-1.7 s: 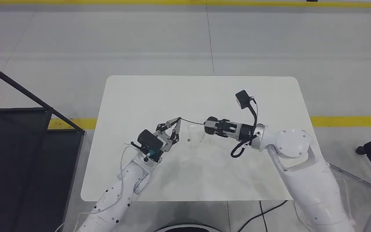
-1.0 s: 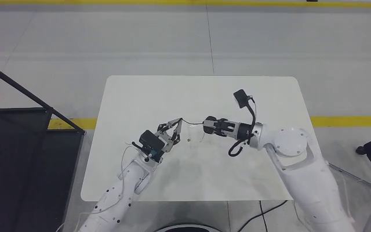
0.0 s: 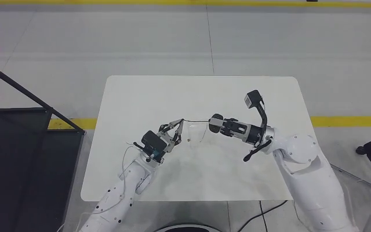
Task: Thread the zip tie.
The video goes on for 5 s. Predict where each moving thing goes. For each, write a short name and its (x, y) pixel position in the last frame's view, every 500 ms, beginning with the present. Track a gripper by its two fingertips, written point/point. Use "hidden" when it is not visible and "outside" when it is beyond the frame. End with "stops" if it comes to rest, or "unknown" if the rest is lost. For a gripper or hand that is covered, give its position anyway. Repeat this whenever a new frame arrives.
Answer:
black zip tie: (195, 121) (196, 121) (198, 121) (197, 119) (194, 115) (191, 114) (190, 118) stops
robot's left gripper: (183, 118)/(183, 118) (183, 118)/(183, 119) (187, 121)/(188, 122) (191, 122)/(191, 122) (186, 117)/(186, 118) (183, 115)/(184, 115) (182, 114)/(182, 115) (184, 118)/(184, 118) (184, 119)/(185, 119) (184, 119)/(184, 119) (182, 116)/(182, 116)
robot's right gripper: (209, 120)/(209, 120) (208, 120)/(208, 120) (208, 119)/(208, 119) (210, 120)/(210, 120) (209, 115)/(209, 115) (206, 115)/(206, 115) (201, 119)/(201, 119) stops

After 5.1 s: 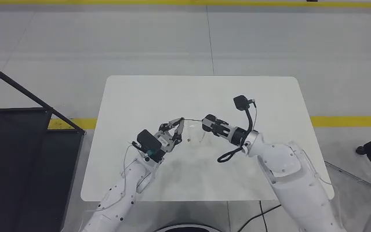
black zip tie: (190, 119) (193, 117) (197, 120) (199, 121) (207, 123) (207, 126) (204, 126) (204, 126) stops
robot's left gripper: (183, 117)/(183, 117) (179, 114)/(180, 114) (183, 117)/(183, 117) (183, 117)/(183, 118) (181, 118)/(181, 118) (183, 119)/(183, 119) (186, 121)/(186, 121) stops
robot's right gripper: (203, 120)/(203, 120) (206, 118)/(206, 118) (211, 121)/(211, 121) (211, 123)/(211, 123) (220, 126)/(220, 126) (219, 127)/(219, 127) (216, 128)/(217, 128) stops

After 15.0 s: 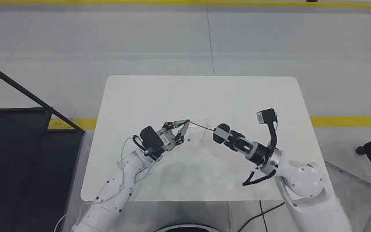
black zip tie: (201, 126) (199, 126) (198, 124) (197, 126) (198, 125) (198, 127) (193, 130) (196, 128) (197, 126) stops
robot's right gripper: (214, 129)/(214, 129) (211, 128)/(211, 128) (210, 125)/(210, 125) (209, 127)/(209, 127) (210, 126)/(210, 127) (209, 128)/(209, 128) (208, 126)/(213, 128) (207, 128)/(209, 129) (204, 131)/(207, 131) (201, 130)/(204, 131) (201, 130)/(202, 131)

